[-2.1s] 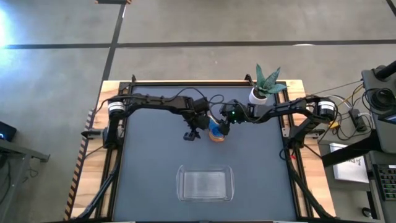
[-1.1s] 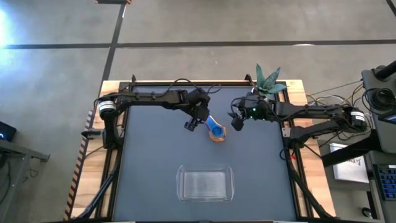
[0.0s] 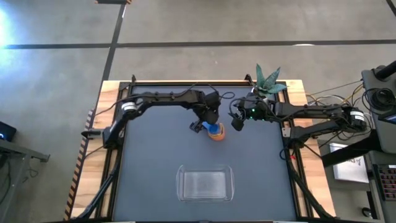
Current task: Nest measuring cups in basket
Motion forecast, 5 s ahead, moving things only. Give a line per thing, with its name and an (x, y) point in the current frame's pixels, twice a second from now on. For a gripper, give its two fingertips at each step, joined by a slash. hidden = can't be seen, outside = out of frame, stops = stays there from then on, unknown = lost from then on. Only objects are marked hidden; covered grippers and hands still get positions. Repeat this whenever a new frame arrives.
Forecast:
stack of nested colorful measuring cups: (215, 131) (215, 130) (215, 129) (215, 129) (215, 129) (214, 130) (212, 130) (211, 129) (211, 128) (213, 124) (210, 122)
robot's left gripper: (213, 118)/(206, 128) (211, 120)/(205, 130) (207, 121)/(203, 131) (206, 122)/(203, 133) (207, 121)/(206, 132) (206, 123)/(205, 130) (201, 122)/(201, 124) (200, 122)/(200, 123) (200, 118)/(200, 119) (203, 114)/(203, 115) (199, 113)/(199, 114)

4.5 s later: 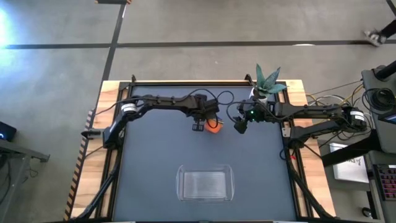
robot's left gripper: (203, 114)/(203, 115) (199, 113)/(199, 114) (198, 112)/(198, 112) (204, 109)/(205, 110) (205, 109)/(205, 110) (199, 107)/(199, 108) (198, 112)/(198, 116) (198, 114)/(198, 123) (198, 114)/(199, 123) (200, 117)/(200, 126) (202, 117)/(202, 126)
robot's right gripper: (233, 117)/(237, 110) (233, 116)/(237, 109) (233, 119)/(235, 112) (235, 122)/(236, 116) (229, 122)/(230, 114) (224, 122)/(226, 114) stops

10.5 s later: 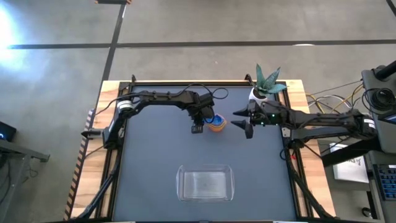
stack of nested colorful measuring cups: (215, 123) (215, 125) (213, 127) (205, 146) (204, 171) (206, 182) stops
robot's left gripper: (203, 121)/(203, 125) (202, 123)/(203, 127) (201, 125)/(201, 129) (192, 142)/(192, 147) (186, 176)/(185, 182) (194, 182)/(193, 188) (197, 179)/(196, 184) (196, 177)/(195, 185) (193, 166)/(191, 175) (177, 136)/(176, 136) (170, 117)/(170, 117)
robot's right gripper: (232, 121)/(233, 114) (236, 123)/(237, 116) (238, 127)/(239, 119) (242, 125)/(244, 118) (242, 122)/(245, 116) (242, 122)/(244, 116) (242, 126)/(244, 120) (242, 126)/(244, 120) (243, 126)/(244, 119) (265, 123)/(264, 115) (269, 121)/(269, 121)

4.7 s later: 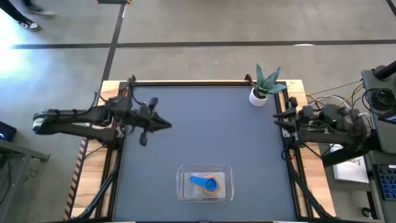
robot's left gripper: (172, 126)/(172, 126) (170, 117)/(170, 117) (169, 121)/(169, 121) (173, 125)/(173, 125) (177, 128)/(177, 128) (175, 125)/(175, 125) (169, 116)/(169, 116) (161, 115)/(161, 115) (148, 122)/(148, 122) (112, 148)/(112, 148) (105, 162)/(105, 162)
robot's right gripper: (269, 123)/(268, 118) (262, 122)/(262, 122) (254, 124)/(254, 124) (251, 127)/(251, 127) stops

